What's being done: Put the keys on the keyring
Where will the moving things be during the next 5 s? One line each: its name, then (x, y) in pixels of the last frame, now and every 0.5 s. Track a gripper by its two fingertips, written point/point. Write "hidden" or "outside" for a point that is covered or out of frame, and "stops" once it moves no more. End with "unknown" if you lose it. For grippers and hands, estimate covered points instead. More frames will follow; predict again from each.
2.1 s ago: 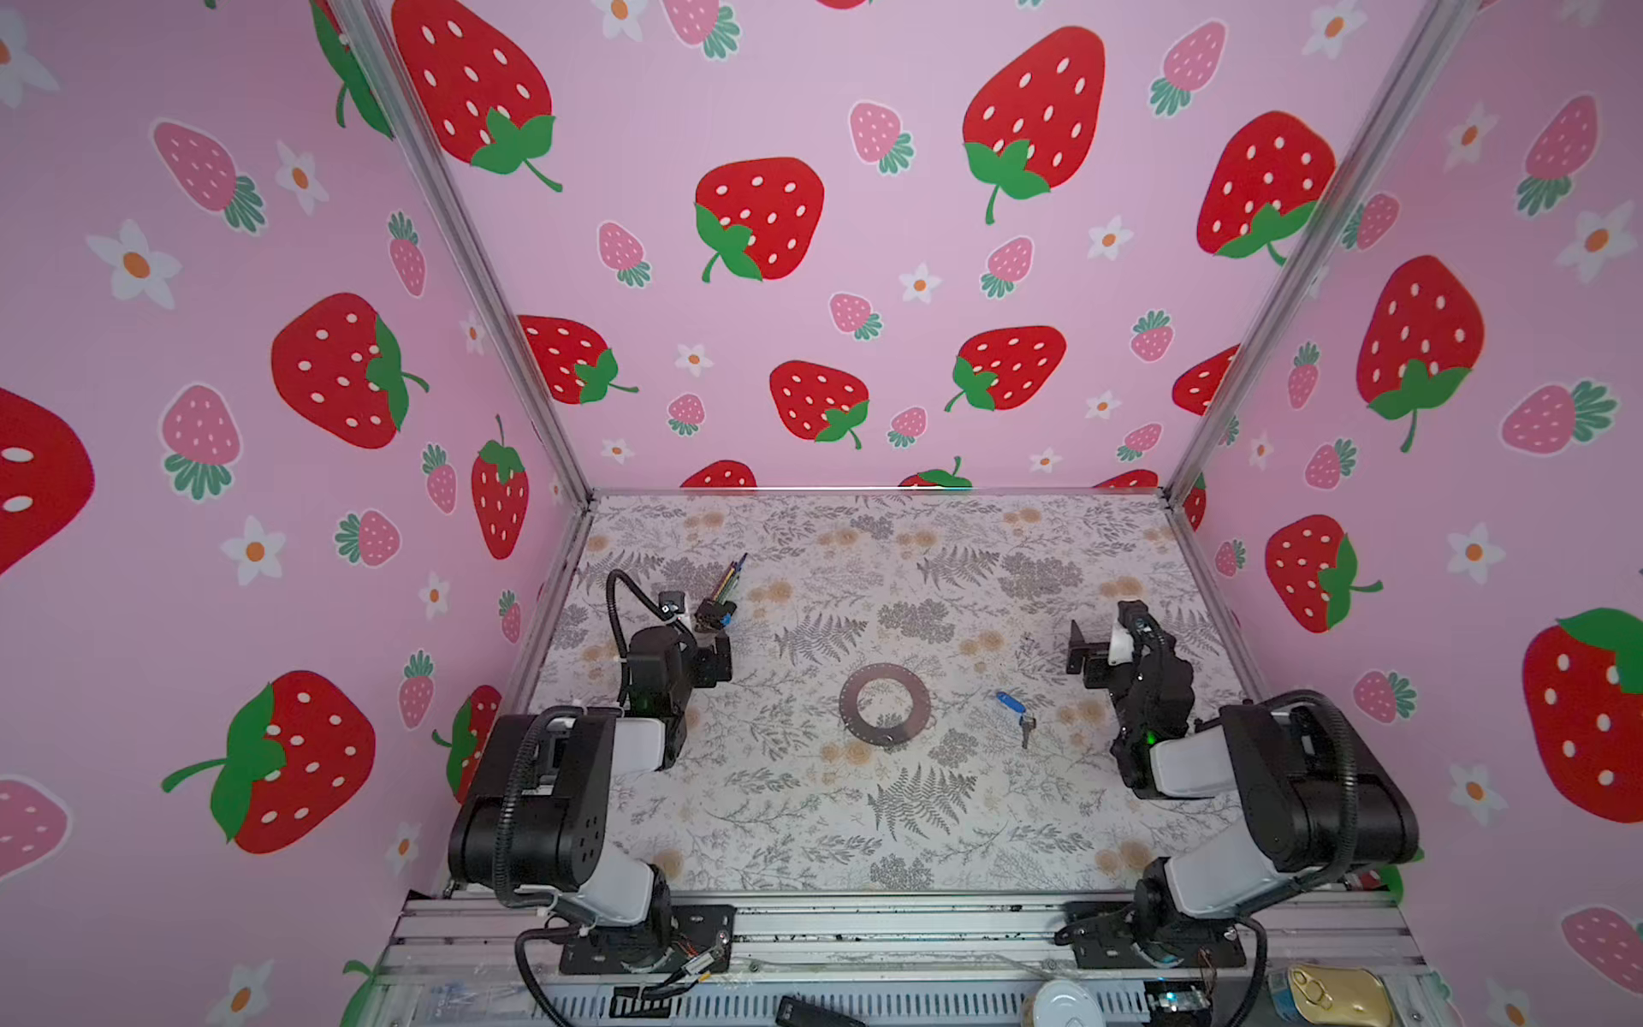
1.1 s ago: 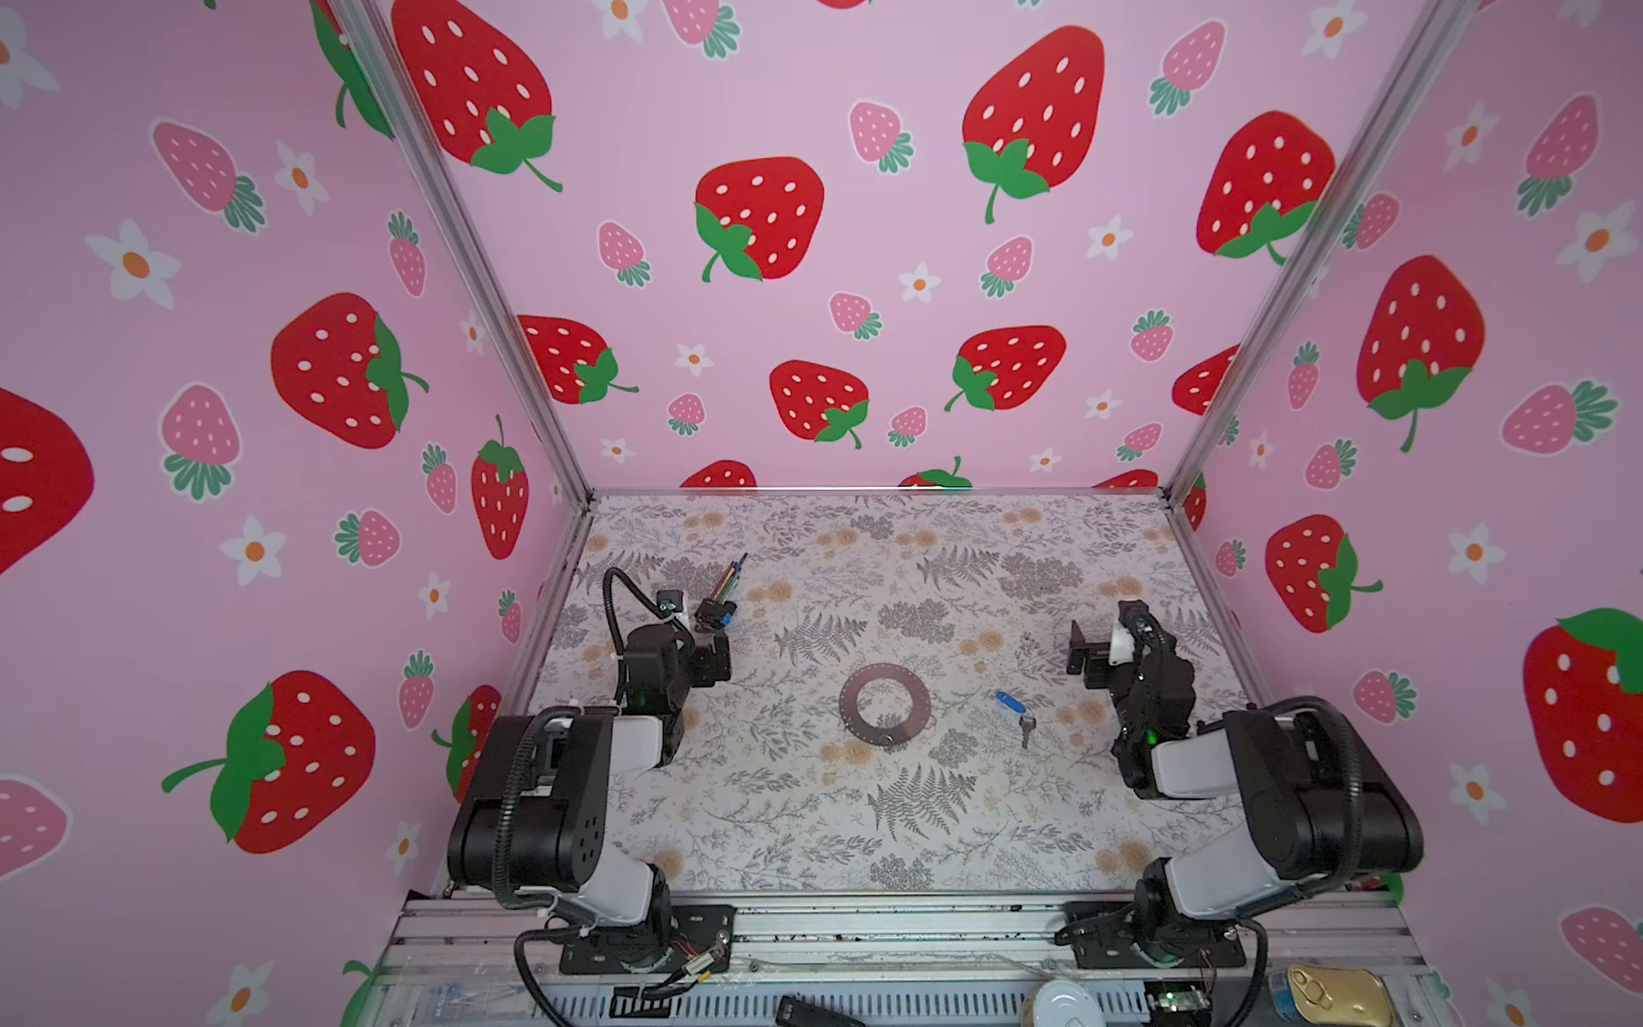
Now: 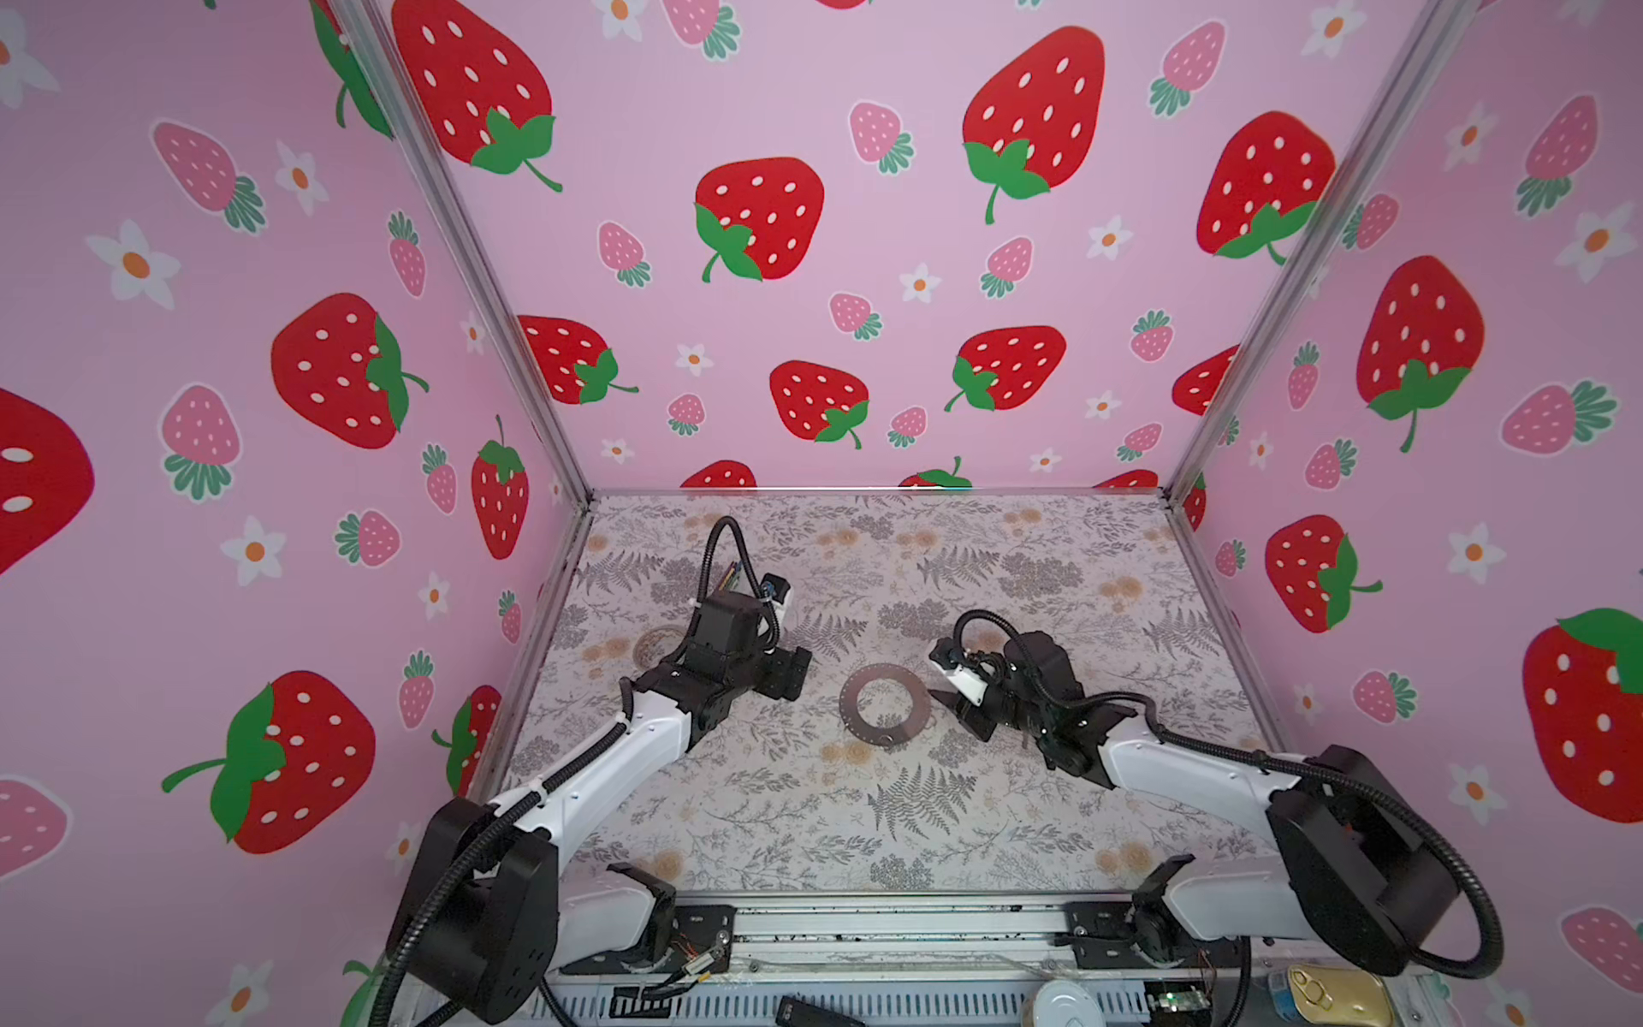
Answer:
flat metal keyring disc: (883, 703) (883, 703) (883, 703) (883, 703) (883, 703) (884, 705) (899, 726) stops
robot's left gripper: (757, 637)/(808, 657) (756, 628)/(807, 647) (750, 624)/(803, 641) (750, 624)/(803, 641) (750, 624)/(803, 642) (749, 623)/(802, 641) (759, 610)/(806, 636) (835, 674)/(850, 706) (864, 693)/(873, 723) (884, 695)/(889, 713) (893, 696)/(897, 712)
robot's right gripper: (929, 694)/(942, 672) (902, 717)/(910, 705) (892, 737)/(901, 728) (886, 746)/(895, 736) (883, 749)/(888, 743) (887, 746)/(887, 746) (915, 682)/(915, 682) (931, 693)/(931, 693) (919, 699)/(919, 699) stops

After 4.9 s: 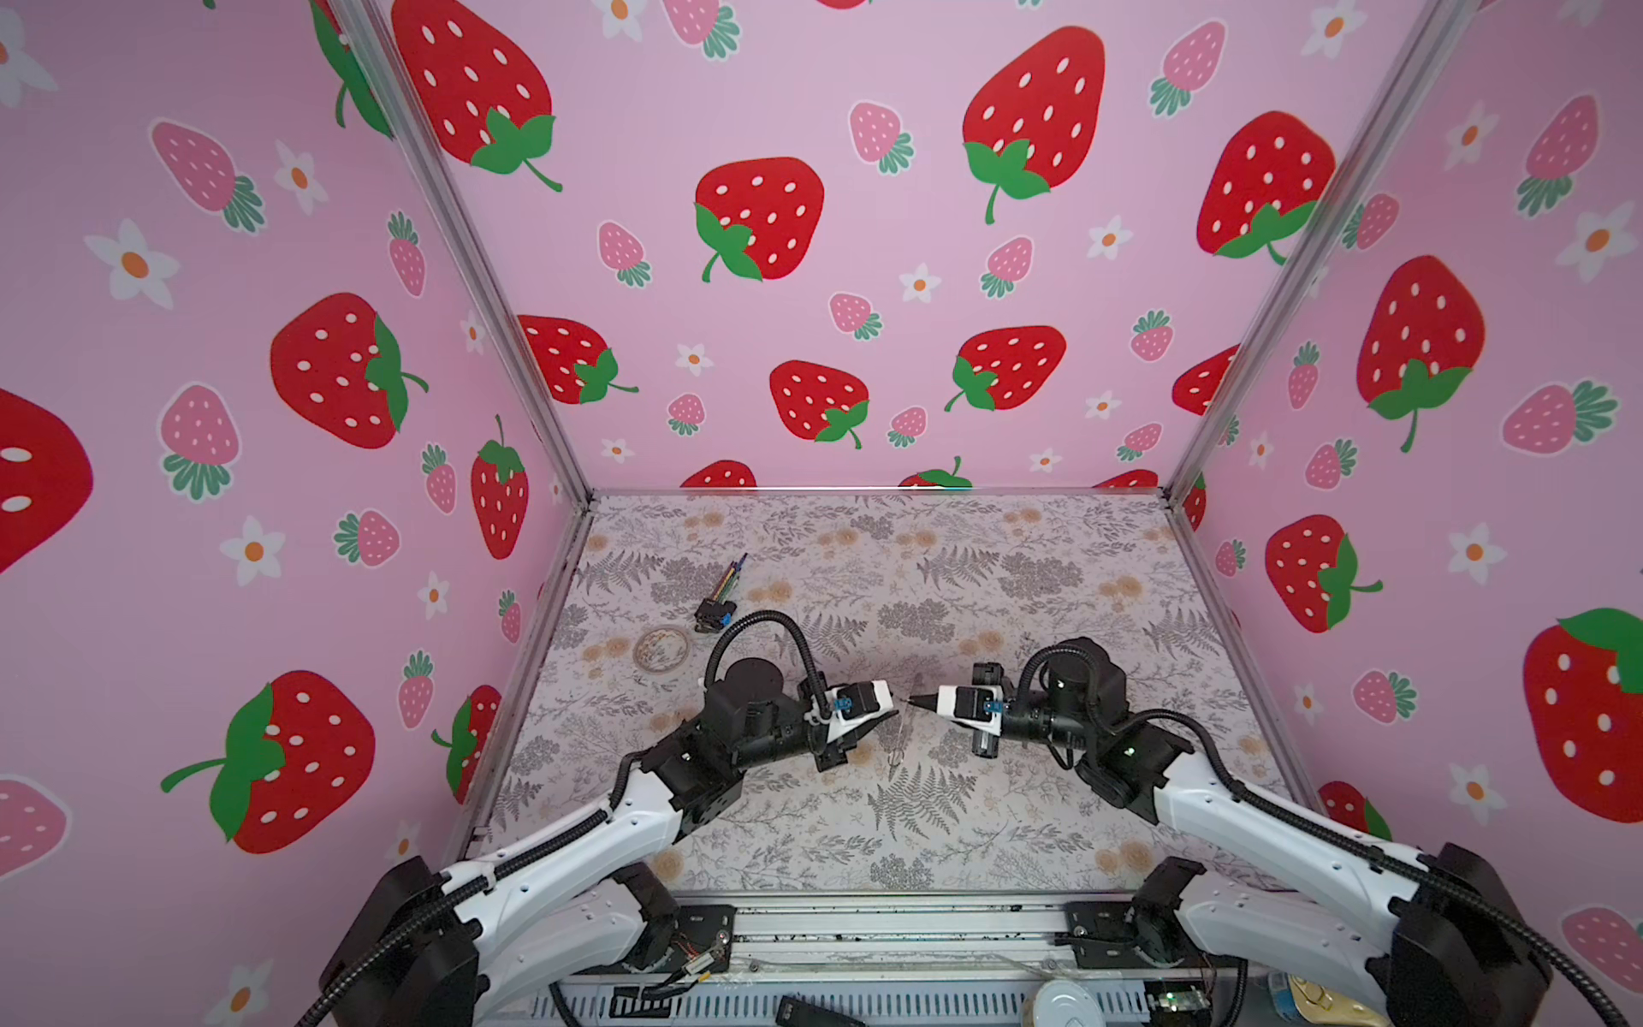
robot's right gripper: (911, 701)/(911, 701) (910, 703)/(910, 703) (910, 703)/(910, 703) (947, 694)/(953, 672) (938, 701)/(942, 683) (921, 698)/(924, 683) (914, 693)/(916, 685) stops

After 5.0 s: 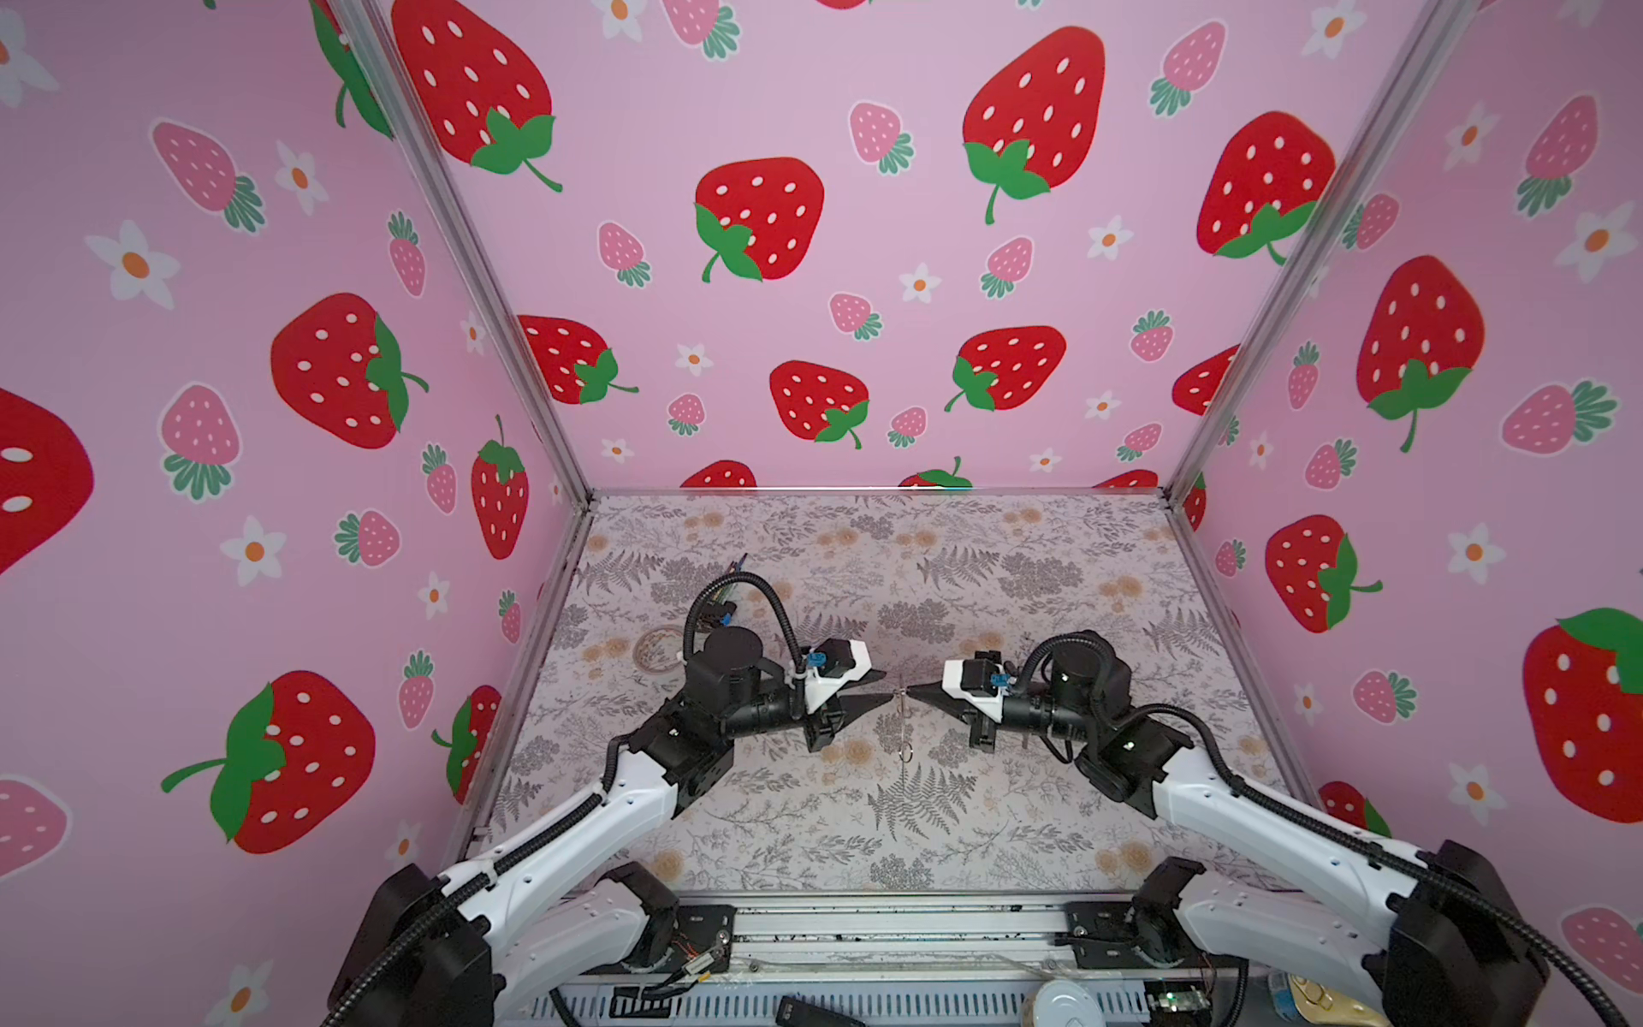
flat metal keyring disc: (904, 711) (909, 714) (906, 714) (897, 718) (886, 724) stops
key with blue tag: hidden hidden hidden hidden hidden hidden (1017, 714) (1013, 713) (991, 712) (965, 727) (948, 739)
robot's right gripper: (908, 692)/(908, 692) (908, 692)/(908, 692) (907, 693)/(907, 693) (904, 700)/(906, 689) (926, 673)/(940, 652) (976, 685)/(999, 681) (1005, 720)/(1039, 721) (1013, 730)/(1051, 734) (965, 721)/(992, 718) (964, 718)/(986, 713) (944, 729)/(963, 722)

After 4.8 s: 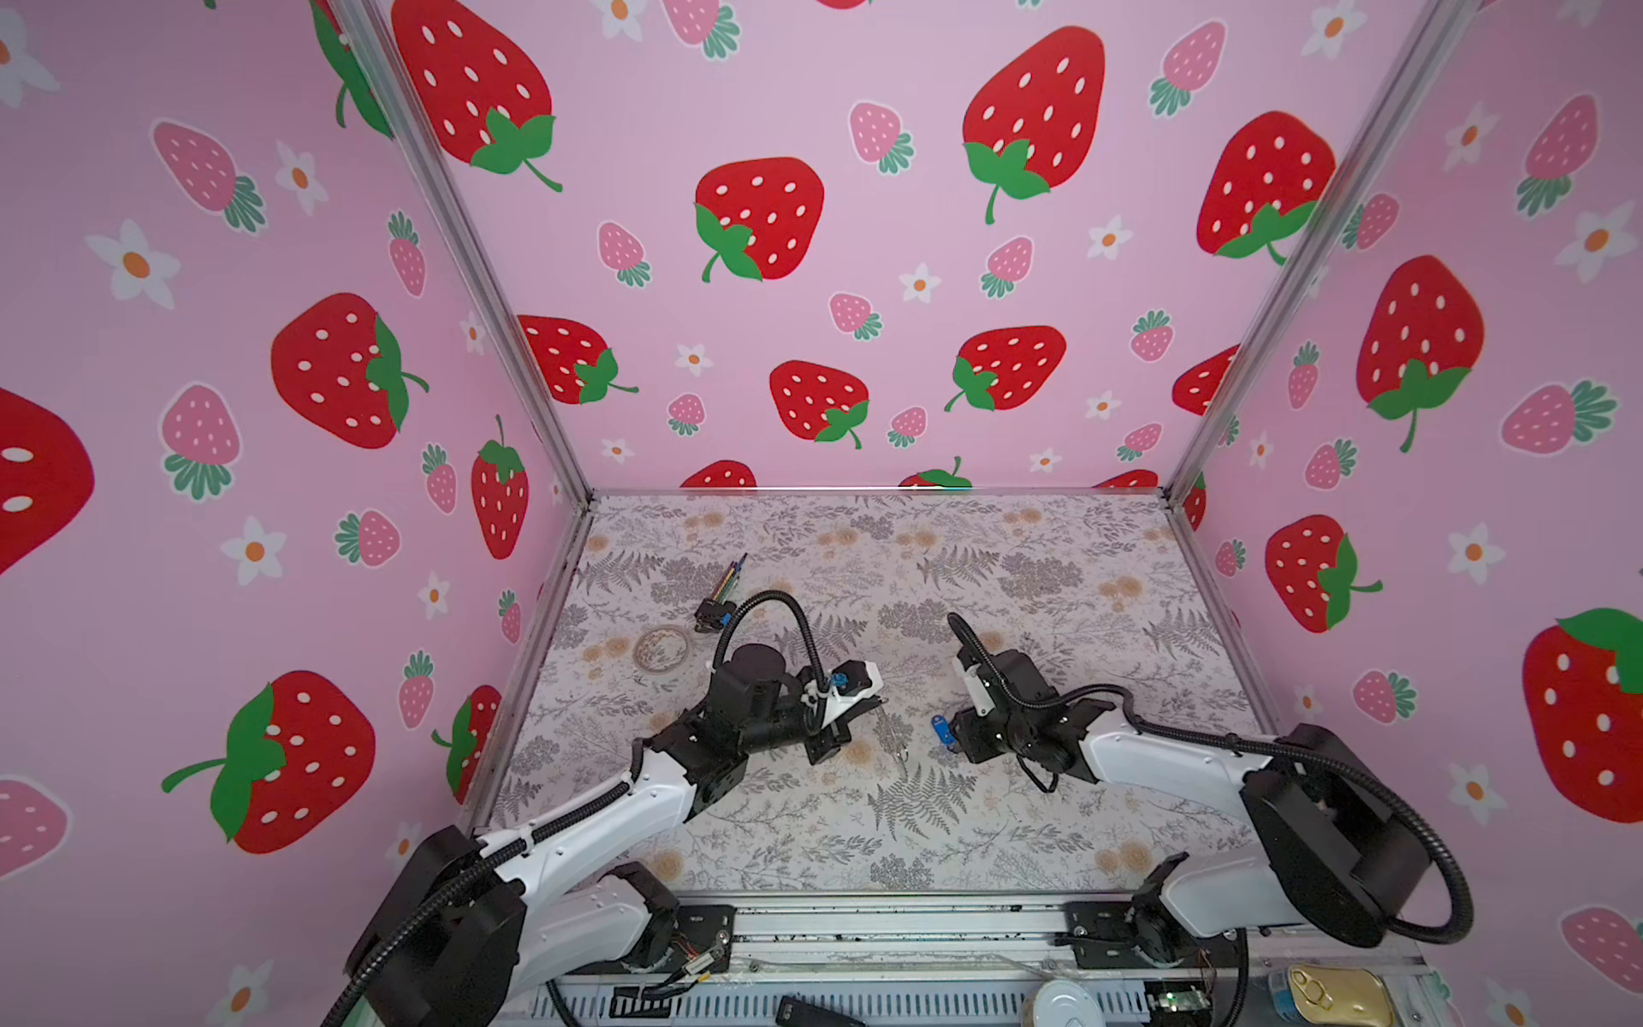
robot's left gripper: (878, 701)/(879, 702) (878, 701)/(879, 702) (879, 702)/(879, 704) (880, 704)/(880, 705) (881, 705)/(881, 706) (881, 706)/(881, 708) (881, 707)/(881, 708) (884, 710)/(884, 711) (892, 734)/(893, 735) (876, 715)/(877, 716) (858, 681)/(859, 682)
robot's right gripper: (951, 729)/(970, 723) (937, 737)/(955, 730) (931, 745)/(941, 739) (940, 737)/(953, 729) (931, 755)/(942, 747) (941, 752)/(945, 748) (946, 742)/(946, 742) (946, 732)/(946, 732) (946, 741)/(947, 741) (943, 747)/(943, 747) (946, 757)/(946, 757)

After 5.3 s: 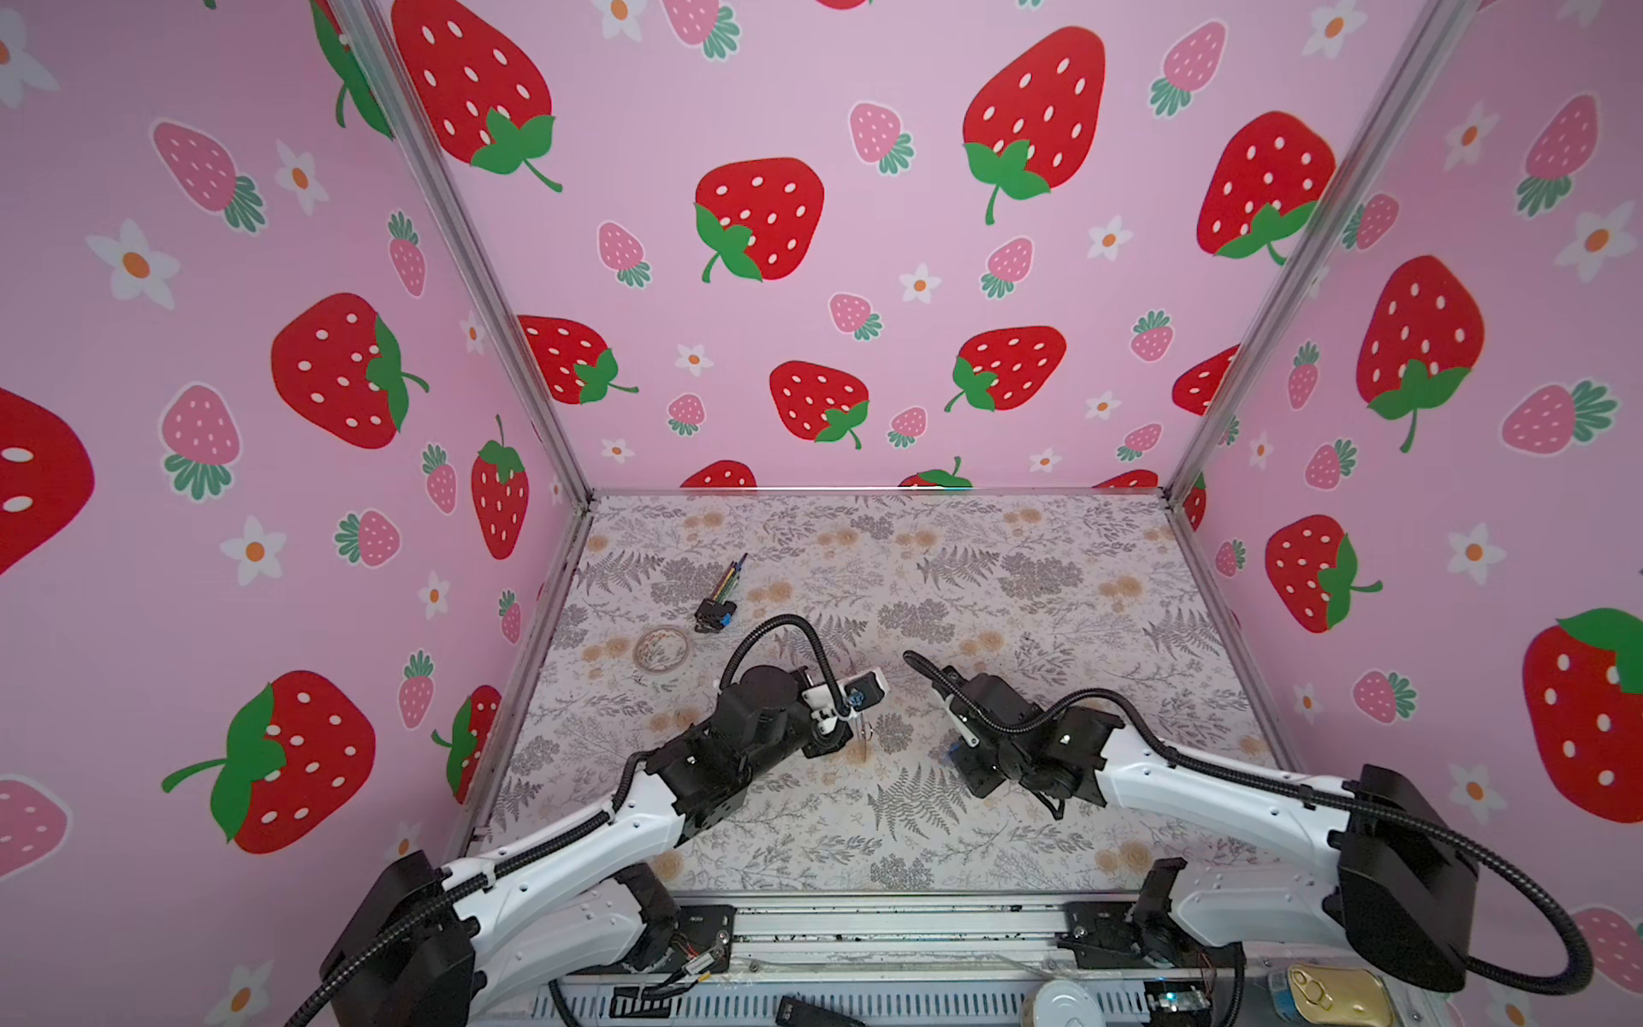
flat metal keyring disc: (865, 721) (868, 721) (865, 721) (863, 721) (863, 721) (866, 719) (867, 717) (874, 718) (875, 719) (873, 719) (893, 760)
key with blue tag: (958, 752) hidden (937, 770) (942, 778) (943, 777) (945, 775) (945, 773) (943, 773) (938, 769) (937, 763) (952, 716)
robot's left gripper: (856, 679)/(857, 680) (856, 678)/(856, 679) (854, 675)/(855, 676) (854, 673)/(855, 674) (855, 674)/(856, 675) (855, 674)/(856, 676) (855, 674)/(856, 676) (856, 674)/(856, 676) (856, 674)/(856, 676) (857, 676)/(857, 677) (885, 720)/(886, 722)
robot's right gripper: (965, 747)/(965, 747) (978, 729)/(978, 729) (942, 747)/(946, 745) (924, 729)/(939, 718) (940, 756)/(955, 746) (945, 757)/(955, 752) (940, 757)/(949, 753) (940, 761)/(948, 757) (941, 758)/(942, 758) (943, 751)/(943, 751) (954, 706)/(954, 706)

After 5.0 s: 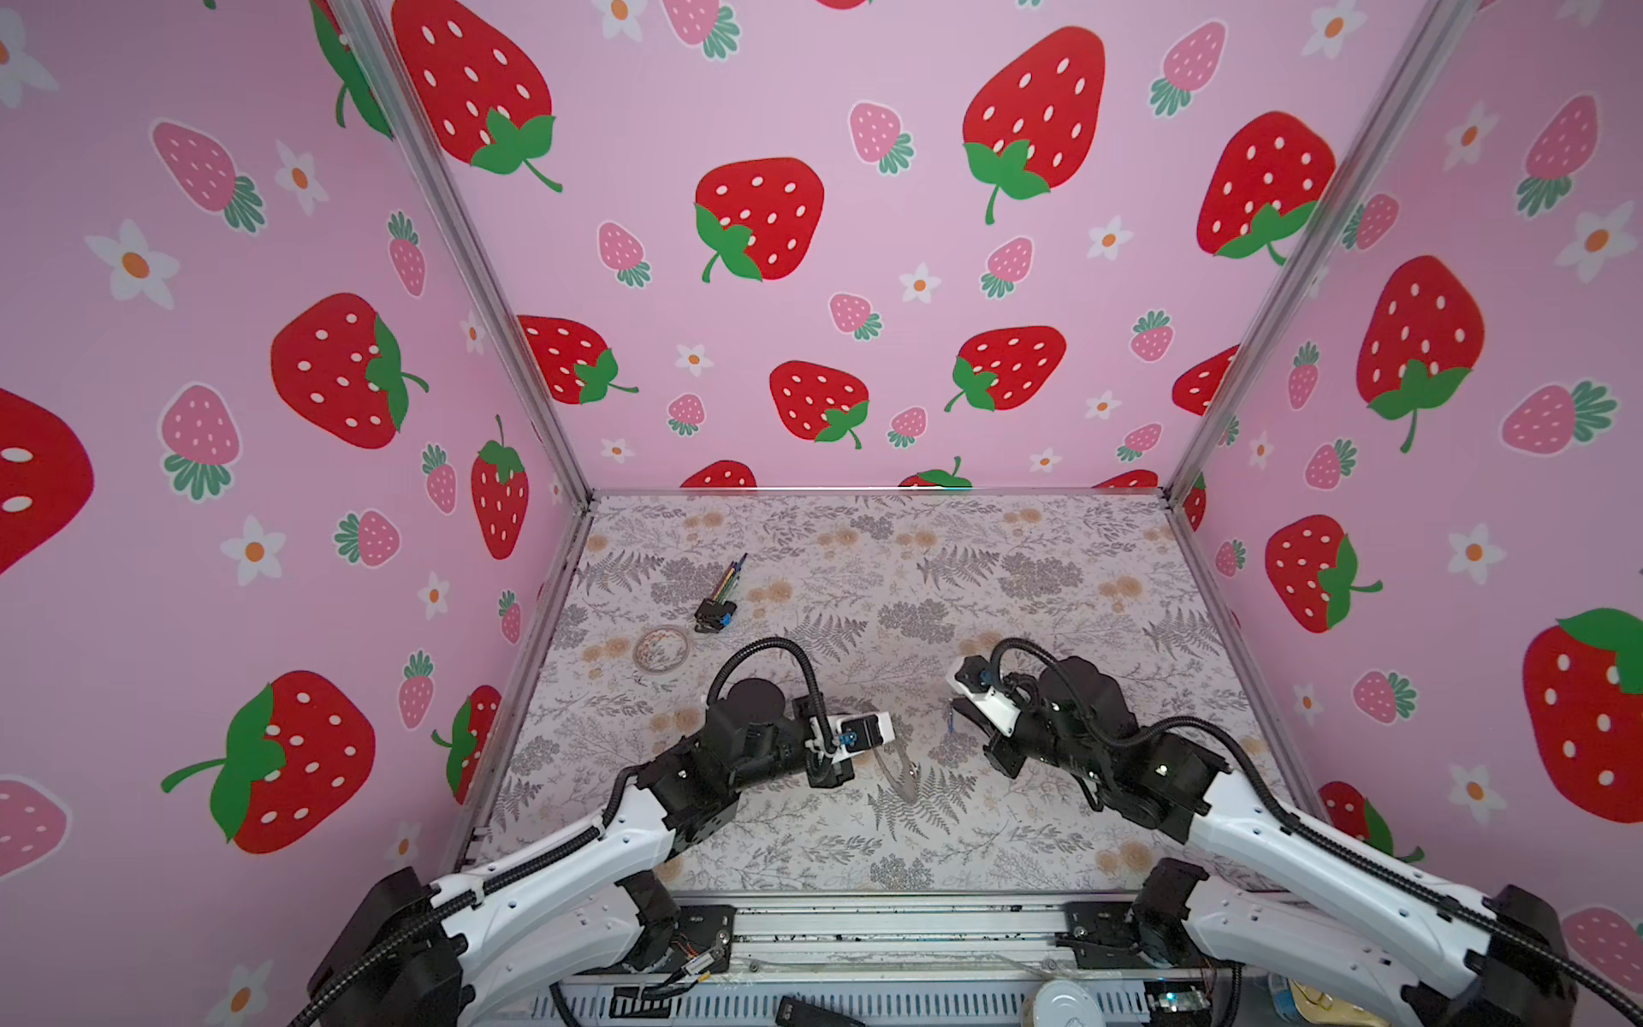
flat metal keyring disc: (893, 760) (888, 747) (890, 719) (891, 702) (893, 705) (895, 711) (898, 709) (901, 719) (898, 732) (891, 742) (888, 745)
key with blue tag: (952, 716) (932, 737) (919, 727) (915, 721) (918, 715) (919, 714) (919, 714) (923, 718) (922, 727) (920, 737) (927, 739)
robot's left gripper: (885, 720)/(886, 722) (892, 728)/(892, 729) (893, 679)/(894, 680) (896, 673)/(897, 674) (899, 681)/(900, 682) (902, 691)/(902, 692) (902, 690)/(903, 691) (907, 699)/(907, 701) (912, 712)/(912, 713) stops
robot's right gripper: (954, 706)/(954, 706) (934, 728)/(934, 728) (914, 719)/(914, 719) (914, 713)/(914, 713) (919, 700)/(919, 699) (920, 697)/(920, 697) (920, 696)/(920, 696) (931, 699)/(931, 699) (934, 706)/(934, 706) (925, 723)/(925, 723) (930, 723)/(931, 723)

